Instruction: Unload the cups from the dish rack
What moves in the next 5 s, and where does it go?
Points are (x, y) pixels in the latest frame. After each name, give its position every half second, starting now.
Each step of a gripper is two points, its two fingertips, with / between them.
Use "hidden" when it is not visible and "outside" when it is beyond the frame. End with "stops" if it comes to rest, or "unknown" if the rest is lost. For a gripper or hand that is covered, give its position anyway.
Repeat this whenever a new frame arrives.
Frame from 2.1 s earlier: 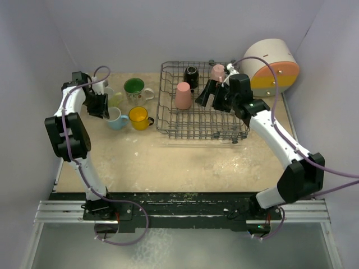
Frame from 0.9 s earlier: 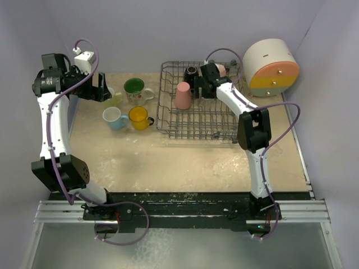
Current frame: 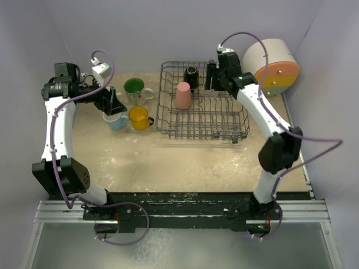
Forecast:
clear glass cup: (211, 90) (190, 95) (168, 105) (156, 111) (156, 110) (155, 108) (147, 108) (142, 111) (137, 127) (140, 139) (143, 141)
robot's left gripper: (117, 98)/(127, 108) (129, 95)/(138, 113) (131, 85)/(140, 102) (131, 84)/(139, 100) (127, 86)/(137, 106) (128, 86)/(137, 106) (134, 94)/(136, 99) (133, 99)/(133, 99) (127, 123)/(127, 123) (134, 134)/(134, 134) (139, 135)/(139, 136)
robot's right gripper: (206, 85)/(220, 86) (186, 104)/(194, 105) (165, 104)/(163, 109) (162, 105)/(157, 111) (163, 104)/(159, 110) (162, 102)/(158, 108) (150, 103)/(146, 111) (164, 95)/(163, 105) (190, 92)/(205, 98) (197, 94)/(215, 98) (198, 94)/(216, 97)

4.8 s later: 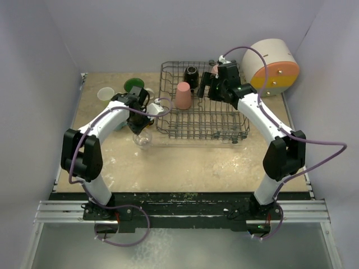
coral tumbler: (183, 96) (183, 96) (183, 96) (183, 96) (179, 95) (182, 96) (182, 96) (183, 90) (184, 85) (182, 82) (174, 106)
robot's left gripper: (138, 134)/(139, 134) (138, 130)/(142, 134) (130, 101)/(143, 118) (122, 98)/(137, 112) (122, 103)/(137, 116) (124, 103)/(139, 116) (125, 104)/(139, 117) (126, 105)/(140, 118) (125, 105)/(139, 118) (128, 103)/(140, 119) (133, 99)/(143, 119)
robot's right gripper: (198, 94)/(216, 97) (188, 89)/(207, 91) (175, 90)/(193, 89) (180, 93)/(191, 92) (186, 76)/(190, 75) (175, 85)/(194, 83) (175, 97)/(192, 93) (175, 92)/(189, 89) (177, 89)/(190, 86) (179, 70)/(194, 68) (175, 98)/(184, 101)

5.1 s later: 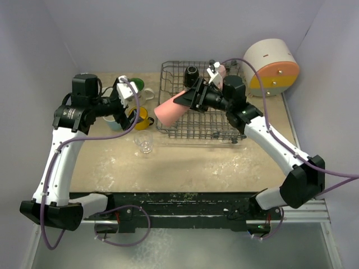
coral tumbler: (173, 109) (168, 107) (161, 110) (161, 114) (166, 130) (165, 143) (163, 152) stops
robot's left gripper: (134, 99)/(144, 119) (137, 96)/(146, 116) (143, 97)/(148, 110) (147, 104)/(147, 104) (156, 125)/(156, 125) (159, 136)/(159, 136) (160, 143)/(160, 143) (162, 139)/(161, 147) (158, 98)/(163, 120) (138, 91)/(150, 111) (138, 95)/(150, 115)
robot's right gripper: (175, 100)/(182, 104) (174, 97)/(175, 106) (167, 100)/(166, 110) (168, 97)/(166, 109) (203, 81)/(214, 92) (210, 90)/(227, 97) (212, 91)/(229, 97) (212, 90)/(229, 97) (205, 81)/(222, 86) (193, 74)/(209, 74) (189, 82)/(202, 81)

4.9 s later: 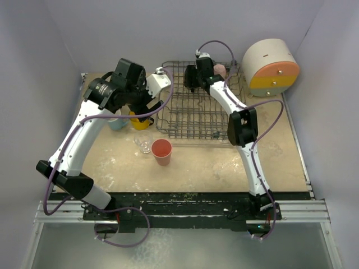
black mug with white inside: (191, 78) (191, 77) (191, 77) (191, 76) (190, 75) (188, 87) (186, 103) (182, 106) (176, 101) (168, 104) (162, 109)
robot's left gripper: (138, 95)/(150, 114) (139, 97)/(151, 116) (140, 94)/(152, 114) (139, 94)/(151, 114) (138, 98)/(150, 118) (142, 104)/(153, 123) (149, 112)/(159, 131) (154, 94)/(163, 117) (156, 86)/(164, 106) (160, 90)/(163, 97) (156, 97)/(157, 99)
robot's right gripper: (189, 82)/(203, 81) (190, 80)/(199, 79) (190, 81)/(198, 80) (192, 82)/(194, 82) (191, 80)/(193, 80) (191, 67)/(193, 67) (190, 116)/(191, 117) (187, 113)/(187, 114) (181, 109)/(180, 111) (170, 110)/(169, 112) (169, 112)/(166, 120)

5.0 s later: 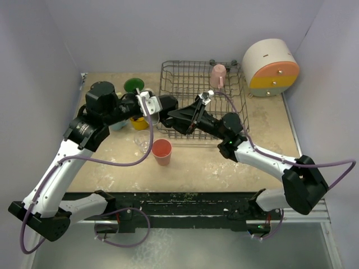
black mug with white inside: (162, 109) (173, 136) (181, 156) (183, 152) stops
pale pink mug: (218, 76) (218, 76) (218, 76) (218, 76) (218, 76) (218, 76) (218, 76) (216, 74) (214, 70) (211, 68) (205, 88)
robot's left gripper: (156, 97)/(157, 99) (178, 131)/(178, 133) (181, 148)/(181, 149) (183, 145)/(183, 146) (186, 140)/(185, 149) (189, 117)/(188, 139) (168, 96)/(174, 117) (169, 100)/(174, 122) (169, 104)/(174, 126) (164, 115)/(169, 136) (162, 110)/(168, 133)
robot's right gripper: (169, 112)/(166, 120) (214, 83)/(225, 91) (225, 90)/(241, 98) (225, 93)/(241, 100) (221, 89)/(237, 96) (216, 81)/(231, 84) (216, 85)/(226, 86) (218, 83)/(221, 83) (217, 82)/(219, 83) (211, 71)/(213, 71) (211, 87)/(214, 87)

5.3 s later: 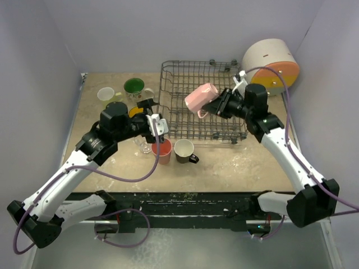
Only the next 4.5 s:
pale pink mug: (201, 99) (193, 105) (187, 108) (184, 112) (184, 117) (187, 128) (200, 148) (208, 161) stops
robot's left gripper: (160, 104)/(167, 128) (168, 102)/(171, 124) (171, 94)/(174, 111) (175, 98)/(177, 109) (180, 104)/(180, 107) (188, 116)/(187, 119) (213, 142)/(211, 144) (210, 154)/(209, 156) (212, 155)/(211, 157) (218, 138)/(211, 156)
robot's right gripper: (203, 107)/(205, 107) (194, 112)/(194, 113) (191, 116)/(191, 118) (187, 120)/(186, 122) (187, 119)/(187, 126) (222, 96)/(237, 103) (236, 95)/(254, 103) (245, 98)/(263, 107) stops

